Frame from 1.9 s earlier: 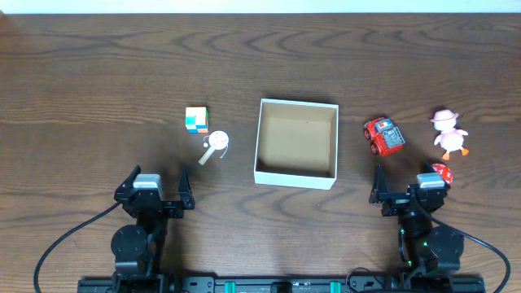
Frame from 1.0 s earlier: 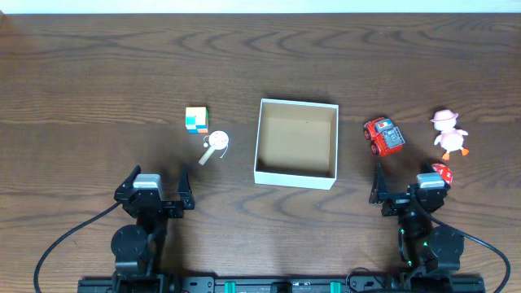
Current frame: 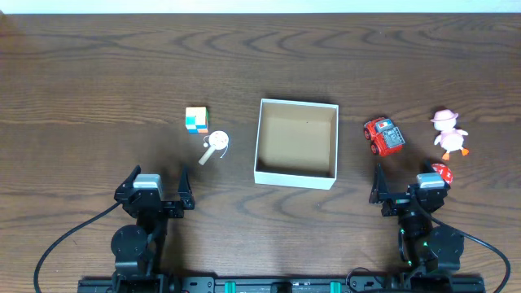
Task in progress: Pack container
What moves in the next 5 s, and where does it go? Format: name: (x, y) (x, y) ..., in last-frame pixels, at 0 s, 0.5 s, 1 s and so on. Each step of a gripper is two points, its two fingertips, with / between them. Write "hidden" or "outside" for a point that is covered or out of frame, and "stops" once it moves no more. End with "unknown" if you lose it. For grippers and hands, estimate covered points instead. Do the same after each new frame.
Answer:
right gripper: (379, 164)/(427, 163) (379, 164)/(427, 163) (379, 164)/(427, 163) (379, 164)/(427, 162) (382, 162)/(430, 161) (386, 158)/(435, 157) (398, 139)/(451, 140) (391, 119)/(447, 116) (376, 130)/(423, 112) (379, 137)/(420, 120) (376, 144)/(406, 130)

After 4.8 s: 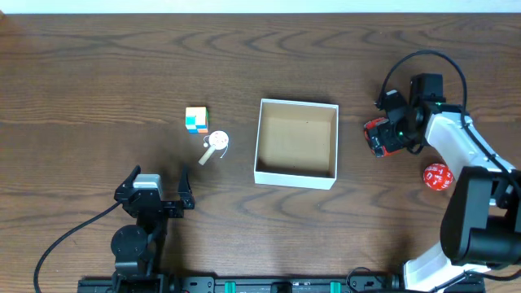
red toy fire truck: (384, 136) (385, 137) (381, 110) (343, 94) (306, 111) (308, 127) (311, 129) (313, 126) (313, 123) stops
right gripper: (374, 144)/(409, 129) (378, 143)/(402, 131) (377, 120)/(398, 109) (345, 110)/(362, 95) (311, 126)/(323, 107) (309, 139)/(317, 120) (310, 140)/(314, 120) (311, 137)/(316, 116) (311, 127)/(319, 100) (391, 105)/(430, 88) (458, 110)/(506, 105)

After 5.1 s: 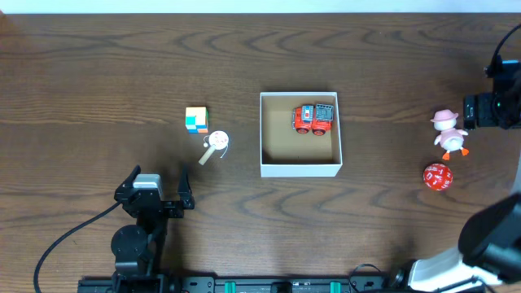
toy duck with pink hat: (449, 134) (448, 135) (447, 136) (438, 126) (391, 90) (329, 67) (302, 86) (279, 113) (287, 128) (284, 127) (280, 121)
right gripper: (470, 112)/(518, 109) (458, 119)/(495, 115) (447, 125)/(471, 122) (432, 119)/(450, 114) (389, 91)/(408, 82) (331, 77)/(350, 66) (297, 89)/(317, 82) (271, 114)/(289, 107) (277, 127)/(296, 122) (274, 126)/(293, 122) (271, 120)/(289, 118)

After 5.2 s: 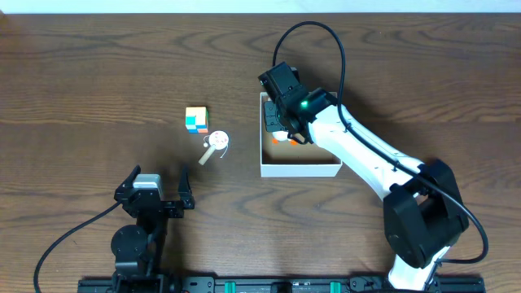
right gripper: (270, 120)/(289, 117) (269, 125)/(288, 122) (266, 122)/(291, 120) (317, 124)/(348, 133) (383, 127)/(418, 150) (422, 133)/(460, 164) (423, 143)/(460, 176) (417, 156)/(452, 190) (415, 168)/(444, 195) (414, 168)/(450, 201) (418, 160)/(453, 193)

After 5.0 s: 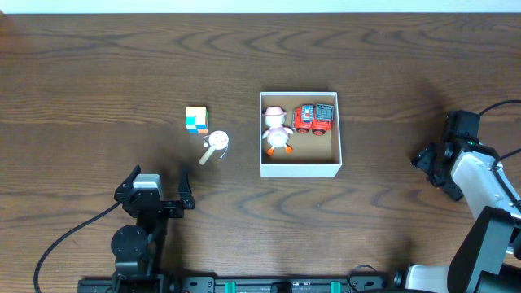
red many-sided die: hidden (440, 172) (435, 157) (430, 142) (414, 106) (327, 76) (307, 120) (299, 128) (281, 141) (278, 144) (274, 151)
right gripper: (418, 160)/(453, 193) (420, 157)/(454, 187) (420, 144)/(448, 171) (420, 130)/(443, 155) (411, 96)/(424, 120) (328, 91)/(342, 65) (304, 132)/(314, 107) (297, 139)/(305, 116) (281, 151)/(290, 129) (279, 155)/(287, 133) (269, 163)/(279, 139)

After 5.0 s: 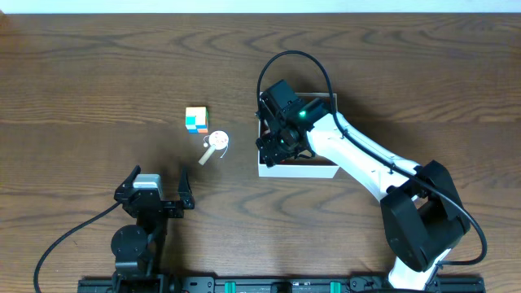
left gripper: (138, 166)/(185, 166) (138, 166)/(185, 166) (138, 166)/(185, 166) (138, 166)/(185, 166) (138, 166)/(185, 166) (138, 166)/(185, 166) (138, 166)/(185, 166) (133, 164)/(181, 164) (108, 101)/(168, 100) (124, 62)/(186, 60) (140, 72)/(195, 70)
right gripper: (269, 163)/(279, 139) (273, 158)/(278, 131) (320, 109)/(324, 83) (367, 88)/(372, 63) (382, 86)/(388, 59) stops

